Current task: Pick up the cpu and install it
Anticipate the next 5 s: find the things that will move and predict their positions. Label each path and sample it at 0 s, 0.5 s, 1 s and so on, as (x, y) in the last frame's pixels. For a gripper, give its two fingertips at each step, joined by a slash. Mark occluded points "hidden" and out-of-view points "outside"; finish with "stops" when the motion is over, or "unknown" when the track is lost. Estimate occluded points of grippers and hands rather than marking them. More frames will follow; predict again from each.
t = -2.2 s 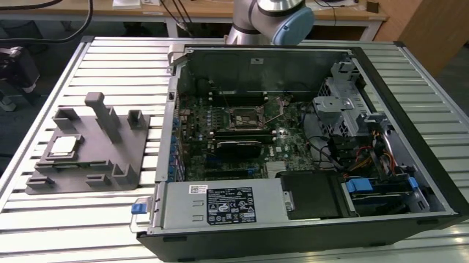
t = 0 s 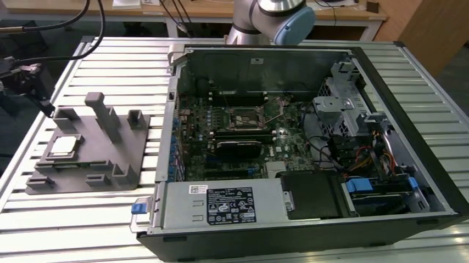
black robot gripper: (16, 116)/(51, 117) (18, 118)/(53, 119) (20, 120)/(55, 121) (22, 122)/(57, 122) (24, 123)/(59, 124) (26, 125)/(61, 127) (28, 127)/(63, 129) (30, 130)/(64, 131) (32, 132)/(66, 133) stops

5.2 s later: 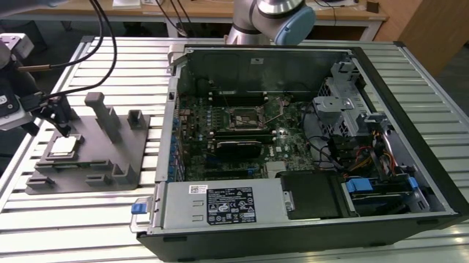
black robot gripper: (35, 135)/(68, 137) (37, 137)/(69, 138) (38, 138)/(70, 140) (39, 140)/(71, 141) (41, 142)/(72, 143) (42, 143)/(74, 144) (44, 144)/(75, 146) (45, 146)/(76, 147) stops

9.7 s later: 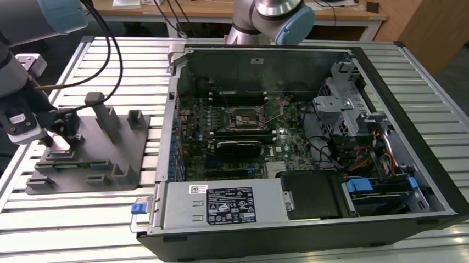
silver CPU chip: (61, 143) (59, 142) (58, 141) (57, 140) (56, 139) (54, 138) (54, 136) (53, 135) (52, 134) (51, 133) (49, 131)
black robot gripper: (48, 145)/(74, 146) (47, 144)/(73, 145) (46, 143)/(72, 144) (45, 142)/(71, 143) (44, 141)/(70, 142) (43, 140)/(69, 141) (42, 139)/(68, 140) (41, 138)/(67, 139) (40, 137)/(66, 138) (39, 135)/(66, 137) (38, 134)/(64, 134)

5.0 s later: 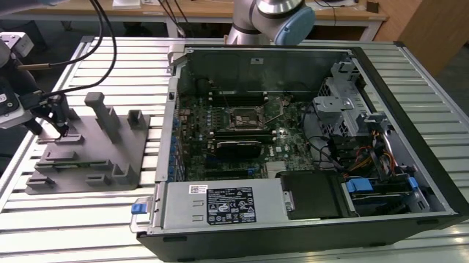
silver CPU chip: (49, 131) (48, 130) (47, 128) (45, 126) (44, 125) (43, 124) (42, 122) (40, 121) (38, 119) (37, 117) (36, 115)
black robot gripper: (38, 134)/(64, 134) (37, 132)/(64, 133) (35, 130)/(62, 131) (34, 128)/(61, 130) (32, 127)/(60, 128) (31, 126)/(59, 127) (29, 124)/(57, 125) (28, 123)/(56, 123) (26, 121)/(54, 122) (25, 119)/(53, 120) (23, 117)/(52, 118)

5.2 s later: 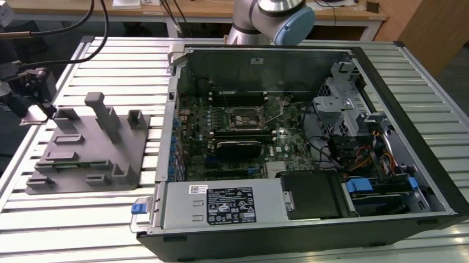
silver CPU chip: (35, 115) (34, 113) (32, 111) (30, 109) (28, 107) (25, 105) (22, 102) (19, 98) (16, 95) (13, 90) (10, 85)
black robot gripper: (23, 117)/(51, 118) (21, 115)/(50, 115) (19, 113)/(48, 113) (17, 111)/(47, 112) (15, 109)/(45, 110) (11, 106)/(42, 107) (8, 103)/(39, 104) (5, 99)/(36, 100) (1, 96)/(34, 96) (0, 91)/(31, 92) (0, 86)/(27, 87)

